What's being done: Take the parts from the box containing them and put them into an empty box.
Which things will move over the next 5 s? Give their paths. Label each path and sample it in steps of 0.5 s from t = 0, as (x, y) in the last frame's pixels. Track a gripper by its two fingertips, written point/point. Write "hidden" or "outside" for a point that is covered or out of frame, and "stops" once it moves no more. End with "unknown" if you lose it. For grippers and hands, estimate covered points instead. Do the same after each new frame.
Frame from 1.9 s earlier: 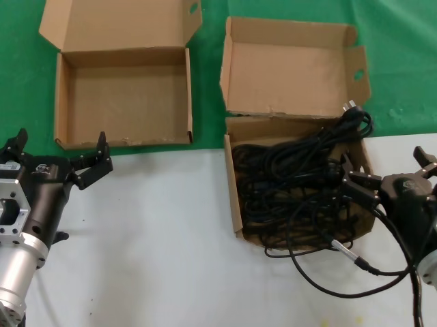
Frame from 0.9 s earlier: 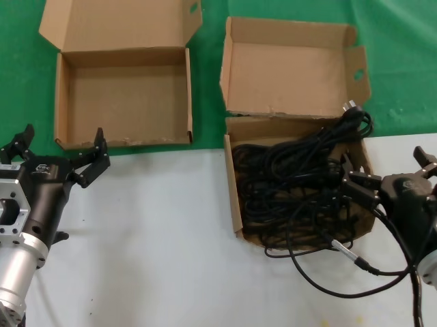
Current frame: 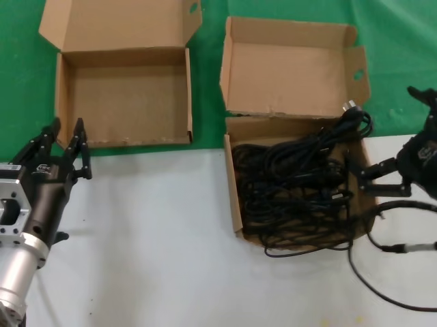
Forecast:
bundled black power cord: (318, 144) (318, 144) (318, 144) (318, 144) (316, 144) (317, 144) (316, 112) (254, 62) (167, 48) (144, 69) (141, 80)
robot's left gripper: (55, 120)/(80, 121) (64, 120)/(73, 120) stops
robot's right gripper: (345, 157)/(407, 95) (354, 193)/(362, 113) (352, 190)/(328, 125) (342, 176)/(318, 121) (331, 168)/(312, 127) (321, 159)/(312, 141) (318, 130)/(314, 121) (263, 68)/(259, 57) (169, 60)/(165, 48) (140, 68)/(136, 54) (162, 34)/(158, 5)

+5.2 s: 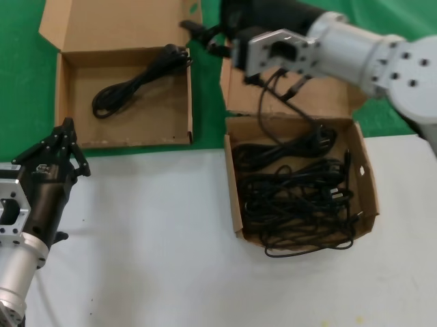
robot's left gripper: (66, 119)/(71, 120) (65, 120)/(71, 120) (59, 121)/(74, 122) (45, 125)/(84, 126) (28, 131)/(94, 133) (21, 135)/(96, 137) stops
robot's right gripper: (182, 20)/outside (210, 20)/outside (223, 48)/outside (244, 73)/(299, 6) (272, 98)/(337, 50) (305, 126)/(375, 98) (336, 153)/(406, 141) stops

